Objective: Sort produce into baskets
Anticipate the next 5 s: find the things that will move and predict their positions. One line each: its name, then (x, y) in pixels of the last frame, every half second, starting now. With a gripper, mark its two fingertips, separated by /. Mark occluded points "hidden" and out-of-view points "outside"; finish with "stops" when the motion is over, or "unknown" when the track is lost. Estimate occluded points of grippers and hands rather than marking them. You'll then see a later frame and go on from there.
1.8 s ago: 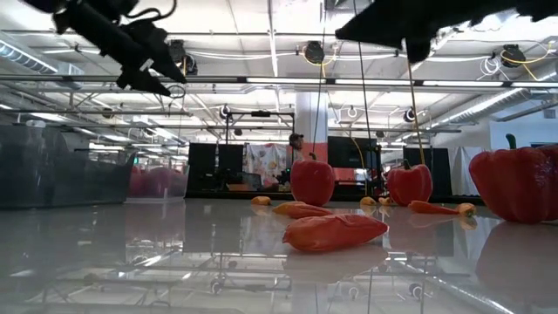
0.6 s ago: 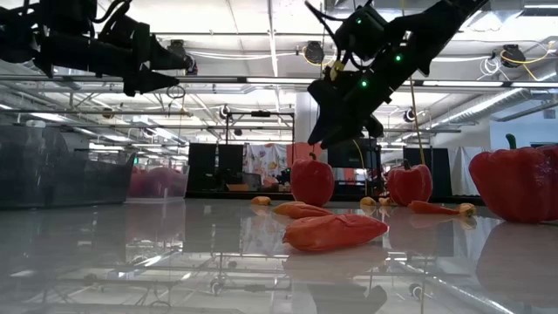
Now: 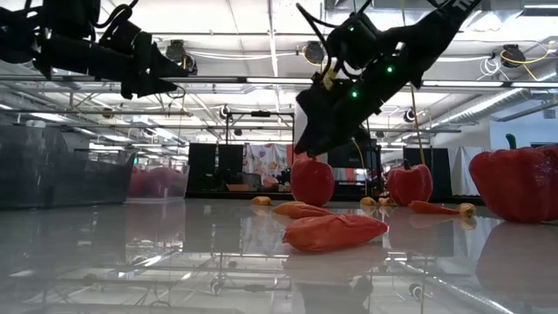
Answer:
red bell pepper: (312, 182) (310, 182) (268, 125) (154, 91) (106, 111) (89, 147) (68, 163) (45, 164) stops
robot's left gripper: (178, 86)/(188, 72) (178, 86)/(188, 73) (174, 90)/(187, 79) (157, 97)/(177, 90) (155, 98)/(175, 93) (155, 99)/(175, 94) (155, 99)/(175, 94) (155, 102)/(175, 99) (158, 102)/(177, 98) stops
robot's right gripper: (295, 153)/(306, 157) (303, 159)/(303, 159) (263, 99)/(264, 99) (160, 57)/(160, 57) (97, 79)/(97, 79) (105, 110)/(107, 111) (107, 116)/(116, 120) (160, 93)/(168, 98) (303, 75)/(308, 81) (422, 83)/(425, 86) (505, 120)/(515, 123)

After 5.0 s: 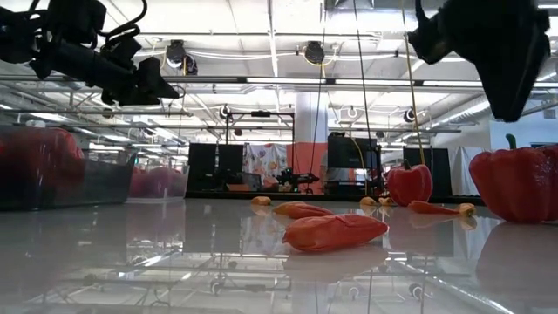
red bell pepper: (512, 184) (512, 184) (512, 184) (512, 184) (498, 178) (427, 145) (356, 112) (274, 80) (146, 46) (99, 105) (80, 147)
robot's right gripper: (505, 120)/(515, 123) (511, 141)/(518, 141) (505, 141)/(510, 141) (503, 141)/(507, 141) (506, 141)/(510, 141) (522, 159)/(525, 158) (482, 132)/(482, 132) (274, 49)/(274, 49) (167, 41)/(167, 41) (100, 88)/(102, 89) (106, 122)/(111, 124)

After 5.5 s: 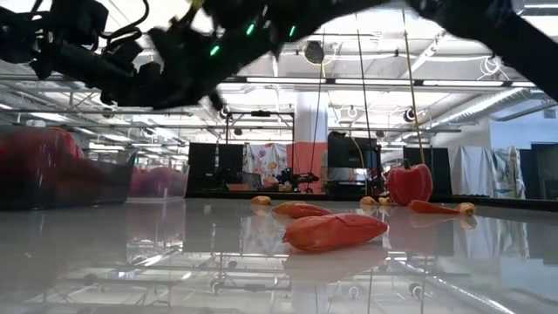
robot's right gripper: (144, 103)/(150, 106) (267, 88)/(268, 89) (330, 120)/(332, 121) (378, 157)/(381, 158) (399, 151)/(403, 151) (393, 152)/(397, 152) (405, 162)/(412, 160) (399, 162)/(410, 160) (398, 161)/(410, 159) (398, 162)/(410, 160) (400, 170)/(412, 167)

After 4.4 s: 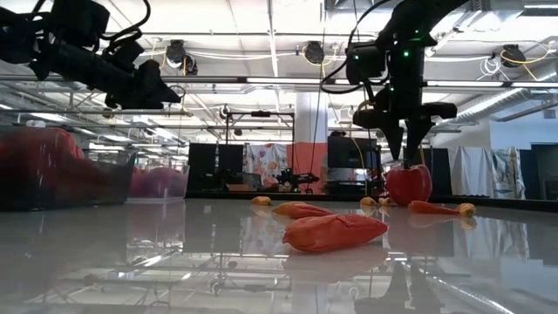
red bell pepper: (409, 185) (407, 185) (404, 185) (402, 185) (399, 185) (397, 186) (367, 176) (246, 121) (157, 109) (77, 107) (12, 107)
small yellow pepper: (377, 201) (377, 201) (377, 201) (377, 201) (377, 201) (377, 201) (353, 201) (347, 201) stops
robot's right gripper: (396, 160)/(409, 158) (400, 170)/(412, 167) (399, 169)/(411, 166) (395, 164)/(407, 161) (393, 169)/(405, 167) (398, 169)/(400, 168) (371, 158)/(372, 158) (259, 101)/(260, 101) (146, 74)/(146, 74) (53, 70)/(55, 71) (49, 85)/(58, 91)

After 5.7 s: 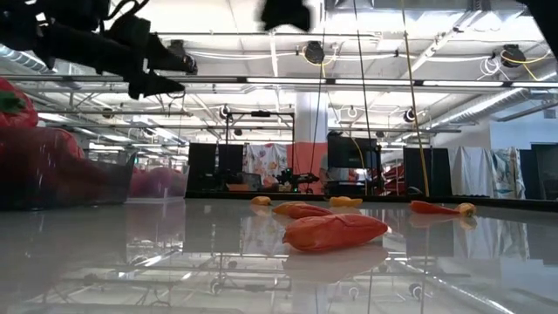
robot's left gripper: (185, 87)/(192, 68) (216, 45)/(207, 11) (209, 8)/outside (151, 111)/(137, 101) (143, 72)/(148, 67) (132, 75)/(150, 78) (156, 34)/(172, 16) (158, 28)/(174, 6) stops
robot's right gripper: (257, 22)/(260, 31) (373, 11)/(374, 20) outside outside outside outside outside outside (509, 61)/(509, 61) outside (120, 57)/(120, 57)

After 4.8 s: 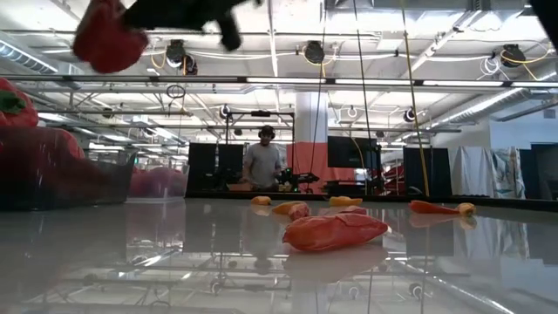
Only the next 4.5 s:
red bell pepper: (110, 37) (109, 68) (107, 99) (106, 113) (111, 107) (108, 127) (106, 142) (106, 147) stops
robot's left gripper: (158, 28)/(174, 6) (158, 28)/(174, 7) (158, 28)/(174, 7) (173, 8)/outside (160, 37)/(151, 3) (159, 40)/(150, 8) (164, 51)/(157, 22) (162, 59)/(156, 32) (167, 52)/(165, 18) (213, 54)/(202, 8)
robot's right gripper: (132, 21)/(132, 21) (125, 88)/(125, 88) (125, 91)/(125, 91) (126, 103)/(126, 103) (128, 97)/(129, 98) (122, 113)/(123, 114) (119, 134)/(124, 138) (145, 122)/(161, 130) (304, 101)/(311, 110) (407, 31)/(400, 43)

